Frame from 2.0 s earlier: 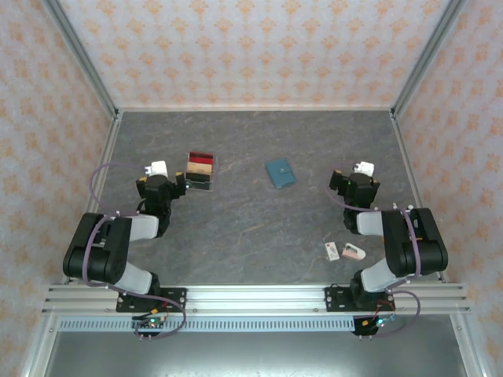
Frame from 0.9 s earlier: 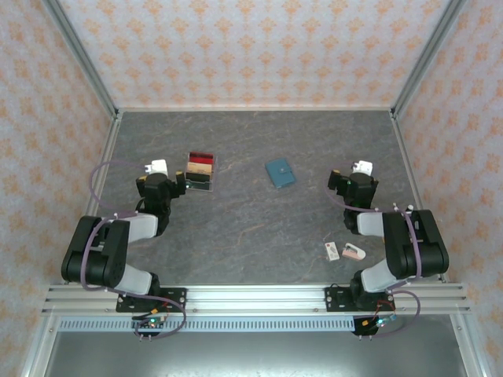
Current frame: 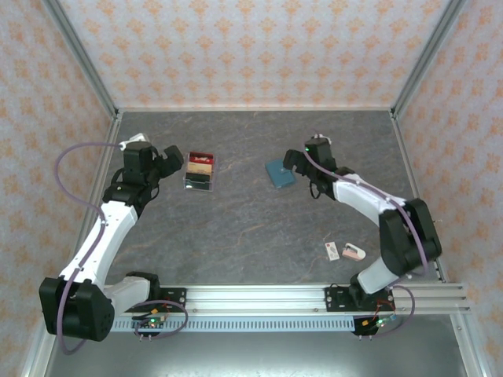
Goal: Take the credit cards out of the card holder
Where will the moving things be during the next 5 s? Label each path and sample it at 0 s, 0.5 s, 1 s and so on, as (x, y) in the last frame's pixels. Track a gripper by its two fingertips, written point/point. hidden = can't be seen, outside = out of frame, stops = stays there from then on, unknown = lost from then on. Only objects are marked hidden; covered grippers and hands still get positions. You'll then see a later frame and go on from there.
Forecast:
teal card holder: (281, 173) (281, 173) (276, 177) (271, 190) (266, 202) (262, 214) (261, 212) (263, 209) (267, 204) stops
robot's left gripper: (147, 165)/(174, 153) (170, 177)/(193, 165) (190, 186)/(212, 174) (212, 207)/(233, 195) (233, 214)/(245, 205) (245, 215)/(254, 209) (248, 215)/(254, 210) (252, 212)/(257, 207) (258, 206)/(258, 206) stops
robot's right gripper: (291, 157)/(316, 164) (279, 160)/(295, 165) (276, 172)/(289, 175) (263, 203)/(278, 205) (264, 204)/(274, 206) (266, 212)/(273, 213) (265, 210)/(270, 211) (267, 209)/(272, 209) (271, 204)/(277, 205) (266, 199)/(275, 200) (263, 201)/(270, 202)

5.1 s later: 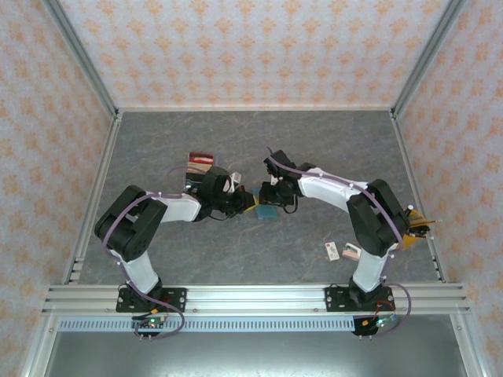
robot's left gripper: (257, 204)/(257, 204) (255, 205)/(255, 205) (251, 207)/(252, 206) (231, 207)/(250, 197) (220, 208)/(243, 196) (212, 197)/(236, 186) (217, 190)/(240, 177) (240, 201)/(257, 193) (248, 195)/(262, 190) (248, 196)/(265, 191) (252, 198)/(268, 192)
robot's right gripper: (263, 202)/(270, 202) (268, 201)/(269, 201) (284, 199)/(284, 199) (270, 201)/(277, 202) (270, 201)/(271, 201) (261, 189)/(261, 189) (276, 186)/(277, 187) (292, 191)/(293, 191) (295, 196)/(295, 196) (295, 200)/(296, 200) (295, 200)/(296, 200)

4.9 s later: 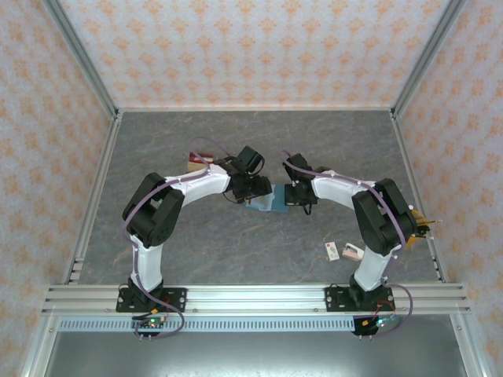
robot's left gripper: (251, 197)/(267, 192) (255, 198)/(271, 193) (264, 196)/(278, 191) (271, 194)/(280, 190) (249, 182)/(259, 177) (246, 191)/(256, 186) (256, 195)/(264, 192) (252, 195)/(260, 193) (253, 194)/(261, 191) (254, 195)/(262, 193) (257, 196)/(264, 195)
robot's right gripper: (295, 200)/(296, 200) (295, 200)/(295, 200) (295, 200)/(296, 200) (298, 198)/(299, 198) (298, 187)/(308, 188) (276, 191)/(284, 190) (280, 200)/(288, 199) stops

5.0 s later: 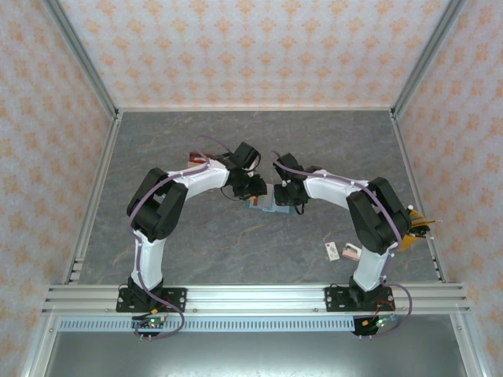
robot's left gripper: (257, 196)/(264, 195) (259, 197)/(268, 194) (268, 195)/(275, 192) (277, 198)/(285, 194) (278, 201)/(290, 195) (244, 185)/(254, 179) (244, 190)/(252, 186) (251, 188)/(256, 185) (251, 190)/(255, 188) (249, 191)/(253, 188) (248, 193)/(251, 190)
robot's right gripper: (281, 200)/(287, 200) (281, 200)/(287, 200) (281, 200)/(286, 200) (293, 188)/(299, 189) (296, 185)/(303, 186) (277, 179)/(284, 180) (266, 191)/(269, 193) (266, 192)/(269, 194) (266, 192)/(269, 194) (266, 192)/(267, 192) (270, 194)/(271, 194)

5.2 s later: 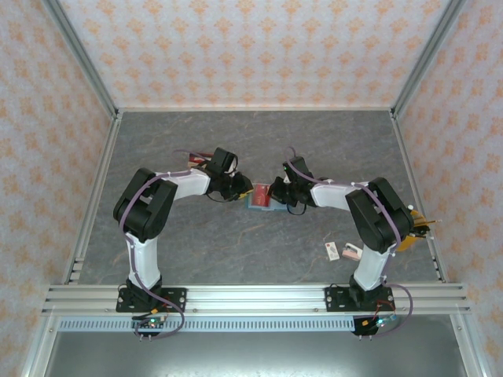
red credit card: (260, 195) (260, 196) (260, 196) (266, 195) (271, 183) (270, 163) (270, 159) (266, 160) (231, 168) hidden hidden
robot's left gripper: (247, 193)/(251, 190) (252, 187)/(255, 185) (252, 193)/(255, 191) (251, 192)/(258, 188) (246, 185)/(262, 178) (251, 172)/(266, 164) (263, 159)/(269, 155) (263, 160)/(264, 160) (222, 165)/(222, 165) (211, 150)/(212, 150) (209, 151)/(210, 151)
robot's right gripper: (270, 194)/(271, 194) (267, 195)/(270, 196) (265, 194)/(269, 196) (272, 192)/(272, 192) (280, 182)/(280, 182) (279, 158)/(280, 158) (277, 157)/(278, 157) (277, 158)/(280, 161) (291, 167)/(309, 175) (296, 176)/(318, 183) (297, 176)/(319, 183)

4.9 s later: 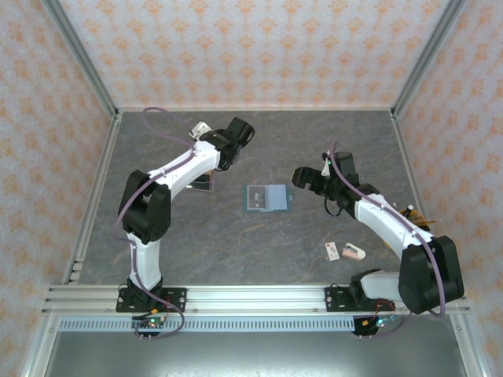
robot's left gripper: (210, 149)/(211, 149) (202, 151)/(203, 150) (203, 154)/(203, 154) (210, 155)/(210, 155) (212, 160)/(212, 160) (213, 153)/(216, 150) (213, 154)/(221, 149) (188, 163)/(212, 149) (184, 183)/(210, 170) (204, 185)/(228, 175) (229, 192)/(241, 185)
robot's right gripper: (297, 176)/(319, 183) (296, 177)/(319, 184) (296, 177)/(318, 184) (296, 178)/(318, 184) (296, 178)/(318, 185) (296, 178)/(318, 185) (295, 178)/(317, 185) (267, 184)/(289, 184) (253, 199)/(272, 197) (263, 200)/(277, 199) (268, 200)/(279, 199)

